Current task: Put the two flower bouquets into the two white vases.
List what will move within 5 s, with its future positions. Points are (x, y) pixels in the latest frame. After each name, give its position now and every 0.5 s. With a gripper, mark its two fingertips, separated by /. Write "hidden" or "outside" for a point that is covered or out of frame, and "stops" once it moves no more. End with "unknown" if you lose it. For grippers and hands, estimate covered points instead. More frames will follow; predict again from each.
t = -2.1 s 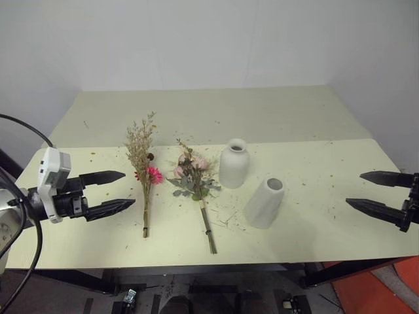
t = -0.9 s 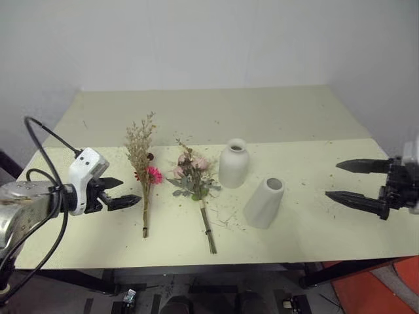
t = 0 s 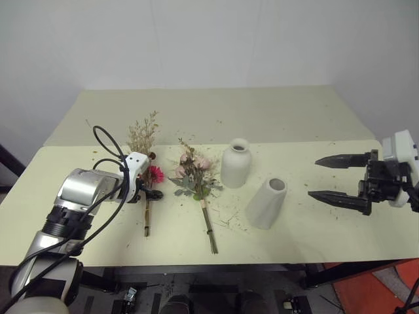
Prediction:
dried grass bouquet with magenta flower: (145, 166) (151, 167) (133, 113) (178, 59) (230, 41) (246, 41) (253, 60) (255, 71) (251, 83) (244, 92) (245, 104)
left gripper: (140, 185)/(163, 195) (144, 189)/(151, 192) (137, 147)/(141, 149) (185, 96)/(189, 98) (237, 66)/(241, 68) (255, 62)/(259, 64) (261, 82)/(264, 84) (263, 94)/(266, 96) (255, 107)/(262, 110) (236, 119)/(254, 127) (212, 137)/(227, 153)
right gripper: (315, 163)/(308, 193) (314, 162)/(306, 193) (310, 162)/(303, 192) (318, 158)/(306, 184) (331, 159)/(314, 183) (337, 159)/(319, 183) (341, 160)/(321, 184) (343, 162)/(323, 186) (343, 162)/(322, 186) (343, 162)/(322, 186) (340, 161)/(321, 186)

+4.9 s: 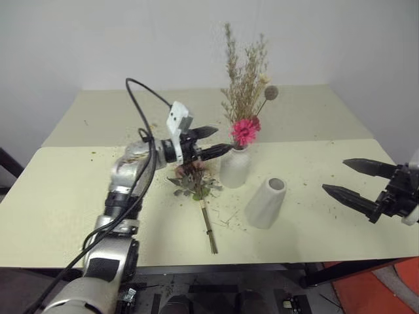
pale pink rose bouquet: (196, 186) (196, 186) (198, 186) (202, 185) (206, 182) (171, 171) (167, 104) (175, 54) (257, 49) (285, 58) (304, 69)
left gripper: (219, 129)/(234, 147) (185, 168)/(200, 179) (193, 182)/(209, 193) (206, 192)/(219, 201) (202, 195)/(208, 198) (166, 184)/(172, 186) (170, 137)/(175, 139) (183, 101)/(190, 104) (255, 94)/(261, 97) (281, 105)/(287, 109) (295, 112)/(301, 116)
right gripper: (342, 162)/(322, 186) (330, 160)/(314, 186) (324, 161)/(309, 187) (318, 164)/(304, 190) (318, 164)/(303, 189) (319, 163)/(305, 188) (329, 169)/(318, 195) (339, 175)/(329, 200) (346, 181)/(335, 204) (350, 184)/(336, 207) (351, 184)/(336, 208)

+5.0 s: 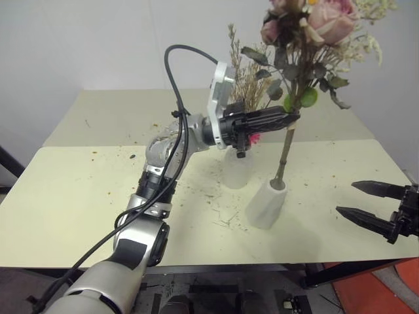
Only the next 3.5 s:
pale pink rose bouquet: (304, 69) (308, 81) (312, 94) (316, 98) (319, 97) (318, 113) (313, 141) (314, 143)
left gripper: (295, 112)/(301, 116) (293, 126)/(299, 130) (291, 141)/(296, 145) (294, 145)/(299, 150) (296, 146)/(301, 150) (291, 155)/(297, 160) (238, 156)/(245, 181) (162, 152)/(174, 172)
right gripper: (351, 184)/(336, 208) (351, 184)/(336, 207) (351, 183)/(335, 207) (350, 181)/(335, 205) (350, 179)/(335, 204) (350, 179)/(334, 203) (348, 180)/(333, 204) (338, 179)/(326, 202)

